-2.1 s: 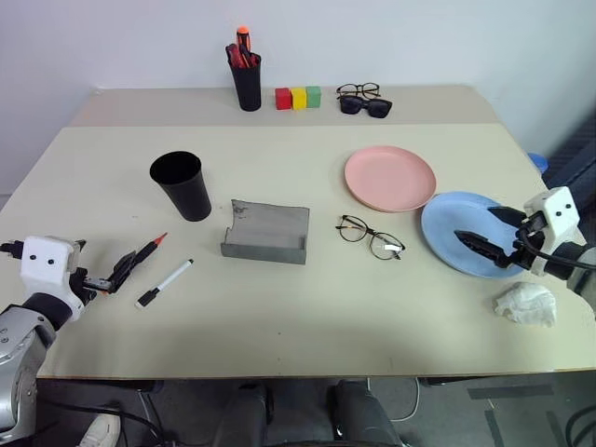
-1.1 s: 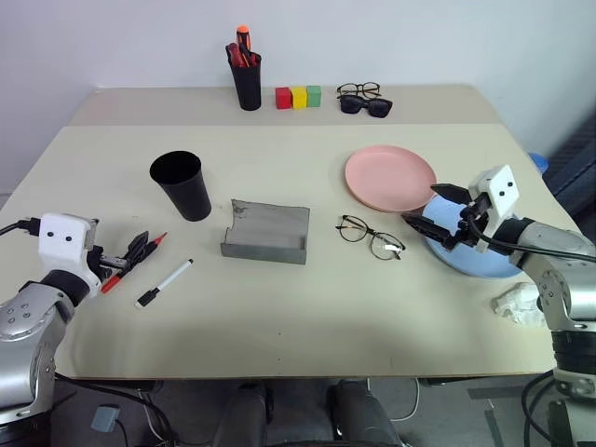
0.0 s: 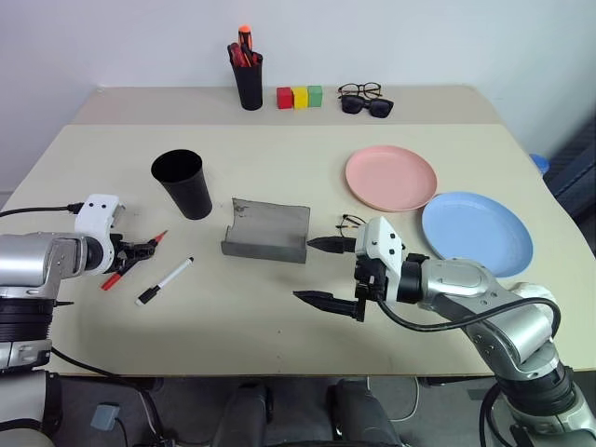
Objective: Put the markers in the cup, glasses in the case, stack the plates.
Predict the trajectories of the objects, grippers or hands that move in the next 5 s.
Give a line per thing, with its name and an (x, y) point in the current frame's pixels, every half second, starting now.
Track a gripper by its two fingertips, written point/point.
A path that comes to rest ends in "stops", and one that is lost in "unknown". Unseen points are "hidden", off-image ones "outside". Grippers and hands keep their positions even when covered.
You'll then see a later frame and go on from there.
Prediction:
red and black pen: (134, 261) (94, 192) (84, 98) (162, 126) (170, 164) (180, 181) (180, 181) (181, 179) stops
white marker with black cap: (165, 281) (168, 279) (166, 278) (157, 281) (157, 281) (155, 283) (159, 285) (160, 234) (149, 101) (152, 135) hidden
round thin-framed glasses: (371, 237) (374, 238) (378, 238) hidden hidden (359, 232) (359, 232) (359, 232) hidden (366, 232) (365, 232)
pink plate: (390, 178) (395, 179) (394, 178) (382, 173) (382, 173) (379, 173) (379, 173) (381, 173) stops
crumpled white tissue: (526, 305) (529, 308) (526, 305) (516, 295) (516, 295) (514, 292) (514, 292) (516, 294) (520, 298) stops
left gripper: (155, 250)/(152, 243) (99, 175)/(92, 172) (82, 79)/(70, 78) (164, 103)/(147, 102) (178, 152)/(150, 143) (201, 225)/(159, 200) (188, 273)/(163, 263) (174, 211)/(163, 208) (150, 65)/(139, 65) (153, 109)/(134, 108) (197, 153)/(150, 142)
right gripper: (292, 292)/(306, 243) (287, 245)/(309, 202) (275, 189)/(308, 154) (269, 205)/(300, 170) (272, 209)/(302, 172) (279, 221)/(305, 182) (271, 267)/(286, 216) (265, 253)/(285, 205) (250, 201)/(281, 158) (238, 220)/(267, 177) (254, 236)/(278, 192)

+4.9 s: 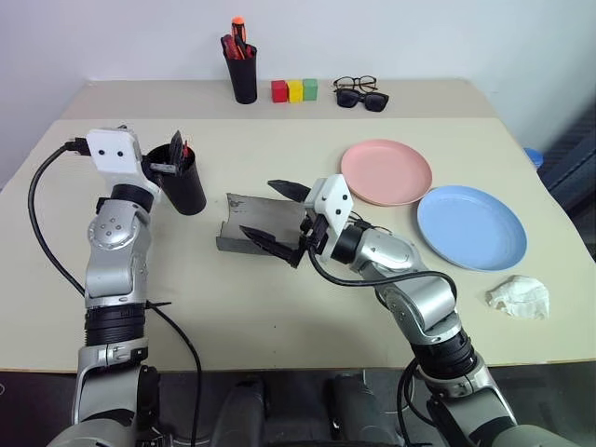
gray glasses case: (262, 227) (259, 228) (257, 228) (264, 252) (268, 262) (270, 266) (272, 266) (274, 265) (274, 265) (269, 266) (274, 268)
round thin-framed glasses: (366, 232) (361, 231) (361, 231) (361, 231) (361, 231) (363, 231) (366, 230) (370, 229) (372, 227) (322, 224) (278, 258)
left gripper: (179, 130)/(124, 126) (270, 246)/(256, 205) (261, 258)/(254, 238) (264, 283)/(258, 270) (264, 252)/(256, 231) (246, 248)/(235, 226) (240, 252)/(227, 231) (234, 255)/(220, 236) (236, 269)/(223, 248) (191, 256)/(174, 238) (181, 264)/(166, 245)
right gripper: (239, 226)/(267, 183) (311, 277)/(321, 228) (337, 277)/(353, 233) (349, 272)/(364, 232) (349, 249)/(368, 228) (351, 235)/(369, 222) (359, 234)/(372, 223) (367, 233)/(374, 223) (372, 228)/(375, 223) (320, 218)/(325, 213) (278, 254)/(282, 250)

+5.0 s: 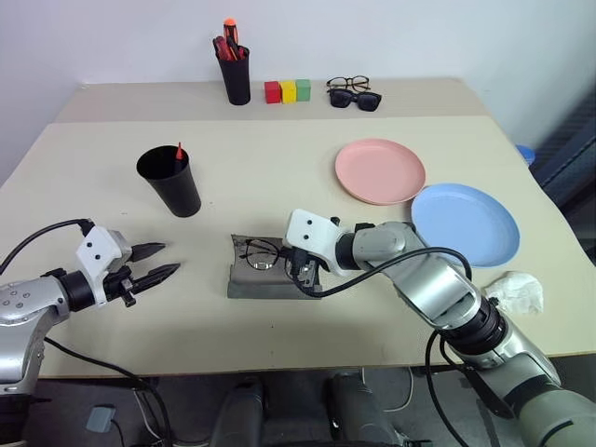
gray glasses case: (274, 268) (276, 268) (276, 268) (274, 282) (271, 299) stops
pink plate: (381, 171) (381, 171) (381, 171) (381, 171) (381, 171) (375, 176) (356, 189) (330, 200) (309, 193) (263, 215) (267, 225)
left gripper: (181, 264)/(166, 245) (192, 232)/(183, 224) (273, 228)/(269, 224) (272, 243)/(268, 239) (270, 256)/(266, 252) (251, 236)/(248, 233) (250, 235)/(247, 232) (252, 230)/(249, 227) (237, 228)/(234, 226) (222, 234)/(218, 231) (187, 251)/(183, 249)
right gripper: (278, 254)/(282, 250) (280, 268)/(287, 260) (329, 265)/(337, 233) (349, 245)/(361, 215) (358, 216)/(372, 190) (365, 207)/(386, 187) (365, 203)/(378, 191) (358, 194)/(362, 188) (326, 178)/(329, 173) (292, 189)/(292, 183) (314, 237)/(311, 211)

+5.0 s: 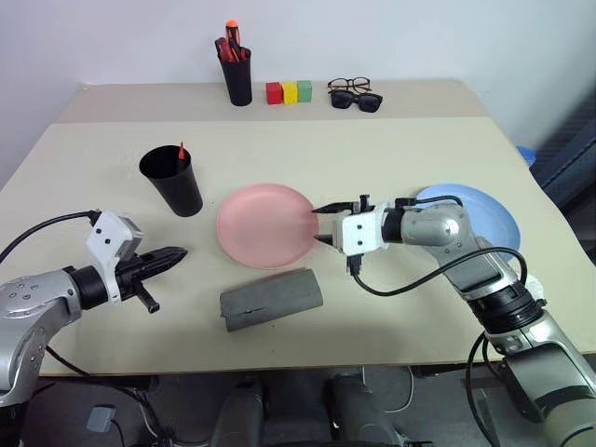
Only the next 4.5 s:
pink plate: (267, 225) (264, 226) (289, 187) (387, 172) (470, 211) (470, 221) stops
crumpled white tissue: (515, 293) (515, 293) (516, 295) (515, 295) (513, 293) (517, 295) (520, 297) (494, 270) (453, 229) (455, 231)
left gripper: (187, 251)/(183, 249) (195, 251)/(191, 249) (203, 249)/(199, 246) (234, 244)/(231, 241) (275, 247)/(272, 243) (307, 258)/(304, 254) (321, 263)/(318, 259) (312, 257)/(310, 253) (265, 237)/(262, 235) (219, 226)/(215, 223)
right gripper: (314, 237)/(311, 211) (304, 257)/(295, 238) (320, 236)/(316, 230) (405, 226)/(403, 220) (485, 268)/(487, 257) (502, 303)/(510, 278) (511, 311)/(518, 294) (492, 276)/(496, 268) (464, 228)/(479, 209) (479, 220)/(511, 183)

